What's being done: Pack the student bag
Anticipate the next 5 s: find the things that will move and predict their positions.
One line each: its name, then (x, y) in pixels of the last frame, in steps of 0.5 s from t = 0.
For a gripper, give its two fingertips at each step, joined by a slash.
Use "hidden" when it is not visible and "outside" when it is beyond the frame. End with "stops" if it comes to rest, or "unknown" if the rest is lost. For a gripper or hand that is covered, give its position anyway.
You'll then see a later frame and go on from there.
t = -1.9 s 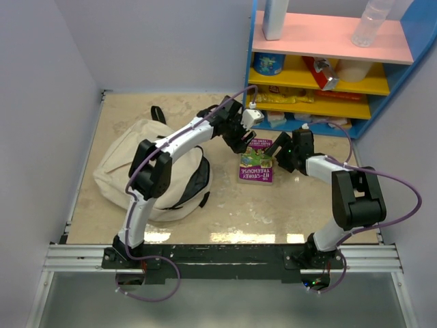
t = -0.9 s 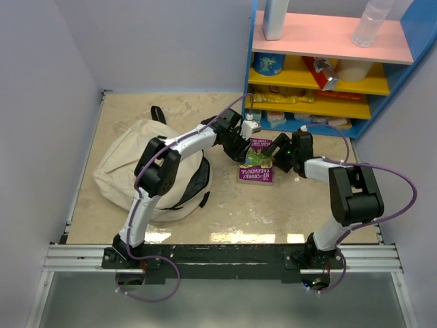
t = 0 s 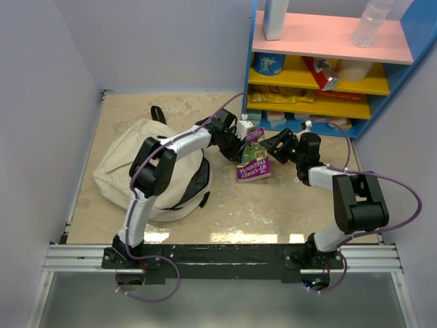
purple paperback book: (253, 156) (245, 155) (249, 157) (250, 160) (248, 159) (248, 158) (246, 157) (233, 157) (206, 176) (196, 174) (187, 169)
robot's left gripper: (237, 158)/(241, 163) (234, 160)/(238, 165) (235, 162)/(238, 166) (237, 156)/(240, 160) (220, 139)/(225, 147) (192, 155)/(201, 173) (189, 170)/(192, 176) (183, 157)/(183, 158) (183, 157)/(184, 157) (185, 161)/(185, 161) (185, 162)/(185, 163)
robot's right gripper: (259, 143)/(265, 150) (241, 151)/(246, 155) (249, 152)/(253, 153) (251, 167)/(260, 170) (252, 166)/(256, 168) (251, 164)/(254, 165) (251, 163)/(254, 164) (236, 158)/(239, 159) (212, 184)/(213, 185) (200, 175)/(200, 177) (189, 168)/(190, 171)

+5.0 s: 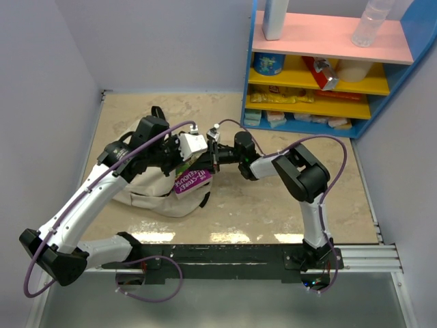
purple paperback book: (188, 169) (176, 168) hidden (168, 173) (167, 173) hidden hidden hidden hidden hidden hidden
robot's left gripper: (185, 162)/(185, 163) (187, 162)/(188, 163) (187, 164)/(187, 165) (189, 166)/(190, 167) (189, 166)/(189, 167) (189, 166)/(189, 166) (190, 164)/(190, 165) (197, 170)/(197, 171) (200, 173)/(200, 174) (184, 172)/(185, 173) (184, 174)/(184, 175)
robot's right gripper: (190, 169)/(191, 171) (177, 163)/(179, 165) (159, 173)/(167, 176) (185, 165)/(194, 166) (187, 167)/(187, 167) (174, 168)/(174, 168) (212, 146)/(216, 148) (214, 161)/(219, 162) (209, 191)/(213, 188) (187, 186)/(195, 181) (177, 195)/(184, 193)

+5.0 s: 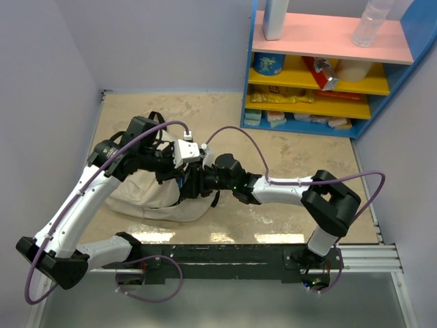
robot's left gripper: (184, 174)/(185, 175) (185, 174)/(185, 175) (185, 173)/(186, 175) (186, 173)/(186, 174) (187, 169)/(188, 172) (181, 162)/(186, 184) (183, 196)/(184, 206) (192, 198)/(192, 210) (194, 199)/(194, 199) (194, 200)/(194, 200) (192, 206)/(192, 206)
robot's right gripper: (176, 195)/(183, 193) (172, 196)/(178, 195) (173, 201)/(177, 199) (179, 201)/(179, 201) (189, 197)/(189, 197) (195, 194)/(195, 194) (202, 195)/(202, 195) (199, 191)/(199, 191) (206, 187)/(206, 187) (205, 171)/(205, 171) (219, 154)/(219, 154)

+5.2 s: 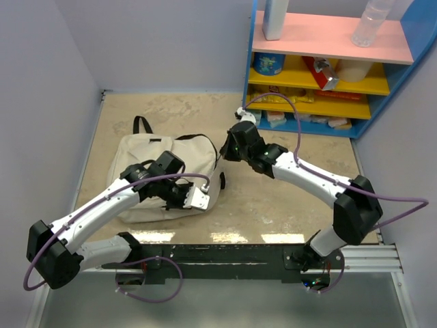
cream backpack with black zipper: (164, 177) (165, 177) (175, 171) (176, 169) (175, 169) (175, 170) (181, 173) (187, 178) (191, 181) stops
robot's left gripper: (191, 209)/(191, 209) (184, 213)/(184, 214) (177, 204)/(173, 217) (216, 167)/(218, 191) (222, 166)/(231, 188) (223, 177)/(223, 177) (224, 196)/(224, 197) (218, 221)/(218, 222) (221, 215)/(221, 216) (222, 214)/(222, 215) (224, 211)/(224, 212)
robot's right gripper: (222, 150)/(222, 150) (224, 136)/(224, 136) (245, 149)/(245, 149) (245, 154)/(245, 154) (244, 153)/(244, 153) (244, 153)/(244, 153) (236, 144)/(236, 144) (243, 123)/(243, 123) (247, 143)/(257, 147) (247, 161)/(256, 166) (244, 173)/(253, 178)

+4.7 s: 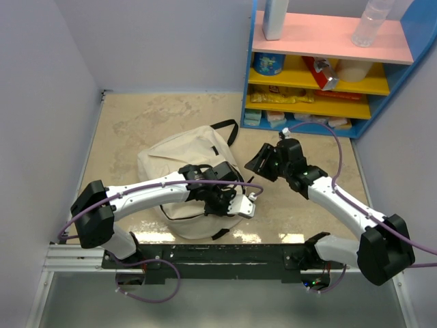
cream backpack with black zipper: (191, 180) (190, 180) (190, 180) (190, 180) (190, 180) (190, 180) (189, 179) (189, 178) (187, 175) (187, 171) (188, 169)
robot's left gripper: (222, 214)/(222, 214) (224, 211)/(224, 212) (225, 211)/(224, 212) (225, 211)/(225, 212) (225, 211)/(225, 212) (225, 211)/(225, 212) (225, 211)/(225, 212) (228, 207)/(228, 207) (230, 202)/(230, 202) (209, 117)/(220, 138) (173, 115)/(188, 131)
robot's right gripper: (245, 166)/(254, 171) (243, 174)/(251, 179) (246, 175)/(257, 181) (245, 178)/(253, 185) (245, 174)/(248, 177) (245, 175)/(247, 177) (246, 173)/(246, 173) (239, 159)/(239, 159) (232, 141)/(232, 141) (218, 104)/(230, 108) (229, 121)/(250, 125)

